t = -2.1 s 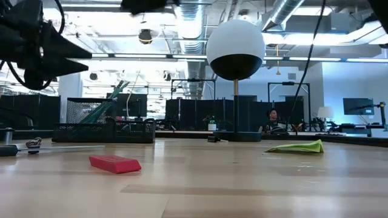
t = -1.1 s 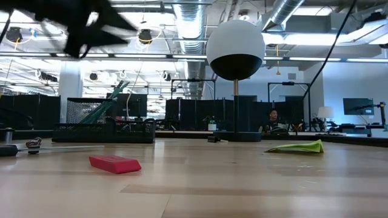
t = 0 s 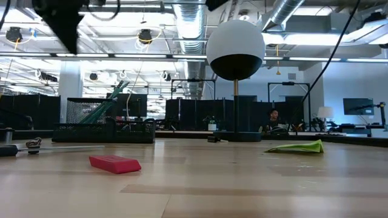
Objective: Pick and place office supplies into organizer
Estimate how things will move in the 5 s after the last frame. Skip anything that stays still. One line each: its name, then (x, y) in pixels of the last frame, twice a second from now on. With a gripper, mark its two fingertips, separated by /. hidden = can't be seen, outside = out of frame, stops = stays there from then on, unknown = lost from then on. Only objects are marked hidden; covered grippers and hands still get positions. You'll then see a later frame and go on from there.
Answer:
brown pen: (34, 144) (34, 144) (34, 144) (34, 144) (34, 144) (34, 144) (34, 144) (33, 144) (33, 144) (37, 143) (42, 143)
robot's left gripper: (74, 55)/(77, 56) (39, 87)/(20, 89) (61, 87)/(39, 89) (111, 25)/(99, 21) (55, 81)/(41, 81) (41, 121)/(20, 126) (33, 137)/(16, 141) (48, 138)/(36, 142) (37, 141)/(23, 144) (77, 141)/(65, 143) (113, 105)/(104, 106)

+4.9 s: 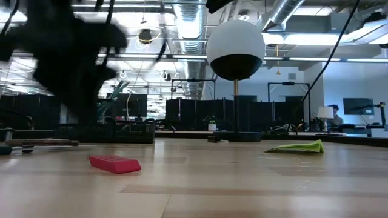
brown pen: (42, 143) (42, 143) (42, 143) (44, 143) (50, 143) (78, 124) (116, 63) (111, 52) (115, 52) hidden hidden
robot's left gripper: (95, 130)/(85, 132) (54, 92)/(45, 94) (35, 125)/(23, 128) (31, 134)/(19, 139) (24, 147)/(11, 152) (25, 147)/(23, 148) (96, 68)/(96, 68) (100, 60)/(100, 60) (100, 75)/(100, 75) (107, 18)/(107, 18) (87, 47)/(87, 47)
robot's right gripper: (207, 8)/(209, 12) (209, 8)/(210, 13) (209, 9)/(210, 13) (208, 9)/(210, 13) (209, 9)/(211, 14) (209, 10)/(211, 14) outside outside outside (220, 2)/(223, 3) (222, 3)/(225, 4)

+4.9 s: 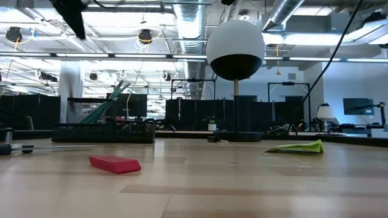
black mesh desk organizer: (102, 124) (102, 124) (102, 124) (102, 124) (102, 124) (118, 124) (145, 125) (152, 125) stops
robot's left gripper: (84, 41)/(84, 41) (96, 44)/(96, 44) (95, 40)/(96, 41) (77, 60)/(84, 64) (67, 91)/(76, 93) (84, 103)/(86, 103) (125, 105)/(125, 105) (119, 92)/(119, 92) (101, 109)/(102, 109) (83, 123)/(89, 127) (71, 132)/(76, 135)
robot's right gripper: (222, 3)/(226, 5) (223, 4)/(227, 5) (219, 19)/(222, 20) (222, 22)/(225, 22) (220, 20)/(224, 20) (220, 16)/(223, 16) (222, 15)/(225, 15) (262, 34)/(267, 30) (286, 25)/(290, 24) (290, 24)/(295, 25) (290, 24)/(294, 25)

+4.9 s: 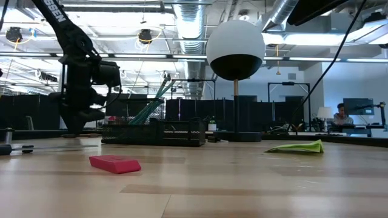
brown pen: (81, 136) (81, 136) (81, 136) (81, 136) (77, 136) (72, 136) stops
black mesh desk organizer: (152, 125) (152, 125) (152, 125) (152, 125) (157, 126) (165, 126) (169, 126) stops
robot's left gripper: (73, 131)/(78, 135) (71, 133)/(76, 136) (78, 132)/(84, 135) (78, 131)/(83, 134) (80, 136)/(84, 138) (86, 138)/(89, 139) (77, 114)/(77, 114) (87, 124)/(94, 126) (83, 127)/(92, 129) (103, 119)/(108, 118) (120, 114)/(124, 113)
robot's right gripper: (290, 24)/(294, 25) (289, 24)/(294, 25) (289, 25)/(293, 25) (280, 32)/(286, 31) (289, 28)/(293, 28) (283, 30)/(288, 30) (277, 35)/(283, 34) (277, 18)/(282, 16) (276, 15)/(281, 12) (277, 14)/(282, 12) (273, 18)/(279, 15)

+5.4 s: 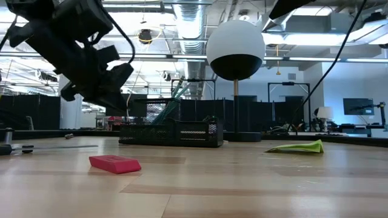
robot's left gripper: (124, 111)/(127, 110) (96, 79)/(99, 78) (95, 98)/(99, 97) (92, 109)/(95, 109) (87, 121)/(92, 121) (83, 128)/(91, 129) (70, 132)/(78, 134) (57, 124)/(66, 127) (60, 127)/(70, 129) (60, 131)/(69, 133) (69, 131)/(78, 132)
robot's right gripper: (271, 19)/(276, 15) (265, 18)/(271, 13) (260, 21)/(267, 20) (247, 42)/(256, 41) (244, 56)/(252, 53) (246, 56)/(253, 53) (246, 56)/(253, 53) (247, 54)/(254, 50) stops

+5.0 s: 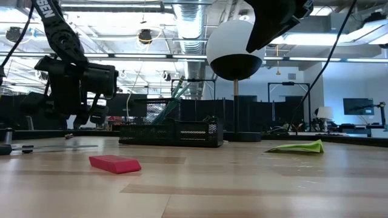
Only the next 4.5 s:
brown pen: (69, 136) (69, 136) (76, 137) (97, 134) (118, 131) (133, 109) (146, 83) (154, 71) (155, 87) (154, 110)
black mesh desk organizer: (169, 126) (169, 126) (169, 126) (177, 126) (186, 126) stops
robot's left gripper: (69, 131)/(78, 132) (66, 139)/(75, 140) (74, 140)/(78, 141) (82, 140)/(85, 141) (119, 133)/(122, 133) (111, 118)/(113, 119) (116, 64)/(117, 64) (135, 54)/(136, 54) (141, 68)/(142, 68) (144, 90)/(144, 90)
robot's right gripper: (248, 52)/(255, 49) (253, 48)/(259, 46) (257, 44)/(263, 43) (259, 42)/(265, 40) (255, 46)/(261, 44) (257, 45)/(263, 43) (256, 45)/(262, 43) (255, 45)/(261, 43) (250, 49)/(257, 47) (249, 49)/(256, 47)

